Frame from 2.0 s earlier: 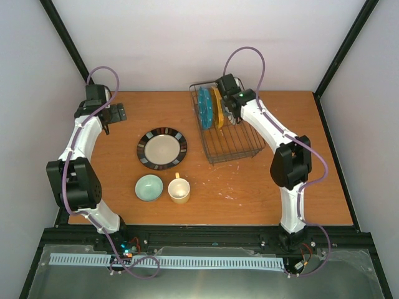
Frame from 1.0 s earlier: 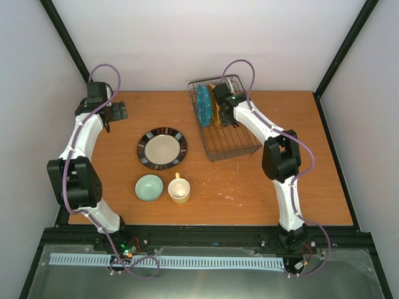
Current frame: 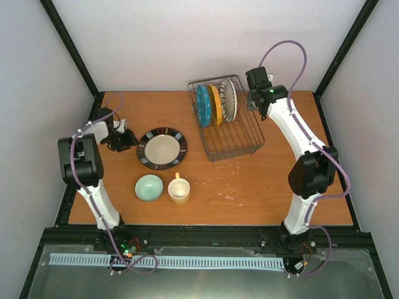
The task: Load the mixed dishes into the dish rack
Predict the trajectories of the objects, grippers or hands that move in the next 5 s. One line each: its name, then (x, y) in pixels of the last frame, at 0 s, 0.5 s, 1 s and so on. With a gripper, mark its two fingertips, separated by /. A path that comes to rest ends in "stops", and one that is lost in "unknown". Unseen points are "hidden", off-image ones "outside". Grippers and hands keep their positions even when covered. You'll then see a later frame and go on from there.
cream plate with dark rim: (162, 148) (162, 148) (161, 146) (156, 139) (160, 98) (165, 95) (176, 93) (183, 85) (229, 68) (259, 77) (249, 81)
robot's left gripper: (131, 147)/(139, 143) (140, 150)/(144, 147) (140, 149)/(140, 149) (135, 140)/(135, 140) (134, 98)/(134, 98) (141, 96)/(141, 96) (153, 93)/(153, 93) (158, 90)/(164, 83) (121, 81)/(140, 73) (119, 98)/(139, 90) (117, 103)/(138, 94)
robot's right gripper: (256, 102)/(272, 102) (258, 101)/(274, 102) (255, 100)/(271, 100) (241, 97)/(255, 97) (204, 99)/(214, 101) (196, 95)/(201, 99) (186, 94)/(187, 95) (186, 93)/(187, 94) (243, 59)/(245, 59) (267, 84)/(269, 84) (258, 82)/(260, 81)

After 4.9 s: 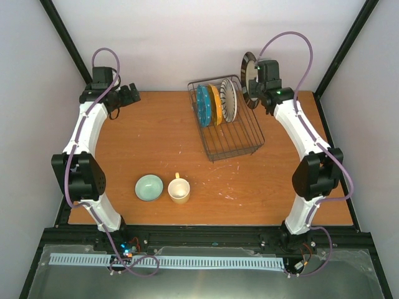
cream plate with dark rim: (250, 80) (245, 86) (242, 90) (240, 96) (236, 99) (233, 100) stops
robot's left gripper: (118, 102)/(138, 94) (117, 104)/(138, 96) (117, 106)/(138, 98) (119, 106)/(140, 98) (120, 108)/(141, 100) (121, 111)/(141, 103) (122, 111)/(142, 103) (124, 115)/(144, 108) (125, 122)/(144, 114) (124, 126)/(144, 119) (124, 133)/(144, 126)
robot's right gripper: (259, 82)/(261, 82) (252, 86)/(254, 85) (248, 91)/(250, 91) (247, 96)/(249, 96) (236, 105)/(247, 103) (240, 101)/(254, 97) (252, 85)/(269, 83) (237, 105)/(239, 105) (227, 140)/(227, 140) (216, 152)/(216, 152) (202, 153)/(202, 153)

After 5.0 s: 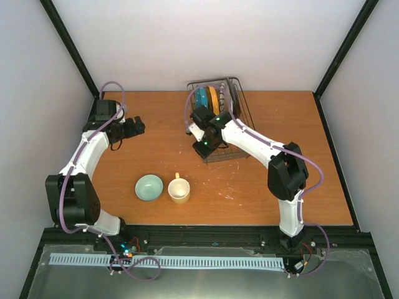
pale green bowl: (149, 188) (149, 188) (149, 188) (149, 188) (149, 188) (149, 188) (149, 188) (149, 188) (149, 187) (150, 179) (150, 122)
robot's left gripper: (124, 133)/(144, 126) (124, 135)/(144, 131) (136, 129)/(154, 132) (134, 132)/(148, 152) (143, 158)/(148, 166) (142, 182)/(146, 187) (137, 178)/(142, 183) (138, 176)/(144, 181) (140, 178)/(144, 181) (144, 179)/(145, 179) (141, 114)/(142, 115)
robot's right gripper: (201, 153)/(201, 153) (193, 153)/(197, 149) (200, 131)/(211, 124) (203, 129)/(214, 123) (211, 130)/(222, 124) (217, 130)/(227, 125) (222, 127)/(233, 123) (224, 127)/(235, 123) (228, 125)/(238, 122) (231, 123)/(242, 120) (233, 109)/(242, 109)

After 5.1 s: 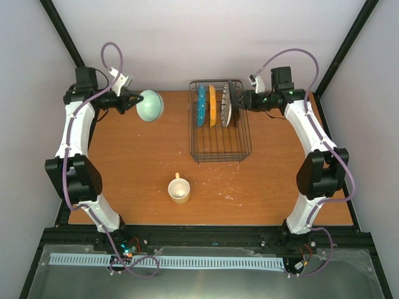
pale green bowl: (150, 106) (177, 93) (188, 91) (197, 94) (194, 91) (188, 86) (191, 87) stops
robot's left gripper: (143, 98)/(143, 99) (173, 84)/(173, 84) (179, 79)/(179, 80) (193, 82)/(192, 83) (191, 82)/(191, 82) (183, 76)/(183, 77) (187, 77)/(187, 78) (190, 75)/(190, 76) stops
robot's right gripper: (231, 102)/(237, 104) (215, 93)/(215, 99) (207, 90)/(203, 98) (207, 87)/(201, 95) (209, 86)/(203, 95) (211, 84)/(205, 92) (208, 84)/(202, 91) (207, 84)/(200, 91) (207, 83)/(200, 91) (204, 87)/(199, 95) (203, 86)/(197, 93)

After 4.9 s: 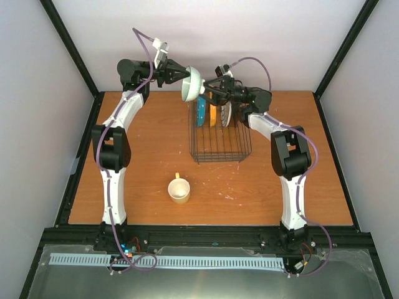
pale green bowl: (193, 84) (192, 84) (192, 83) (192, 84) (194, 87) (213, 86) (230, 73) (231, 113) (231, 136) (231, 143) (230, 147)
robot's left gripper: (190, 73)/(190, 74) (190, 73)/(190, 74) (190, 73)/(190, 74) (191, 73)/(191, 74) (197, 74)/(196, 78) (193, 65)/(191, 79) (140, 42)/(142, 42) (116, 28)/(138, 24) (104, 86)/(128, 82) (108, 94)/(127, 91) (119, 109)/(134, 110)
robot's right gripper: (203, 86)/(197, 93) (202, 85)/(198, 91) (202, 86)/(198, 91) (202, 86)/(198, 91) (205, 87)/(201, 93) (221, 87)/(218, 93) (237, 70)/(242, 74) (235, 117)/(246, 117) (227, 137)/(238, 134) (227, 137)/(238, 134) (226, 144)/(236, 142)

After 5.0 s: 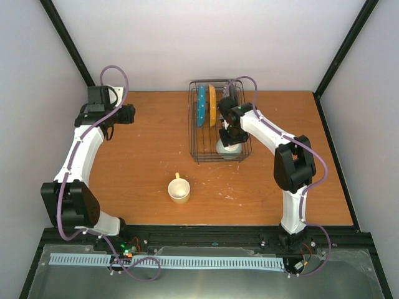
pale green bowl: (229, 147) (217, 145) (204, 144) (208, 148) (208, 150) (208, 152) (209, 151) (209, 151) hidden hidden hidden
robot's left gripper: (119, 110)/(134, 111) (120, 113)/(136, 115) (121, 116)/(136, 118) (121, 118)/(136, 120) (121, 118)/(138, 120) (124, 120)/(141, 122) (126, 120)/(141, 122) (127, 126)/(142, 128) (128, 129)/(143, 132) stops
robot's right gripper: (226, 144)/(235, 142) (211, 141)/(221, 139) (201, 141)/(210, 138) (206, 146)/(215, 142) (204, 148)/(214, 145) (203, 149)/(215, 145) (201, 132)/(217, 127) (205, 180)/(217, 173) (195, 184)/(208, 178) (187, 186)/(199, 180) (182, 195)/(194, 188)

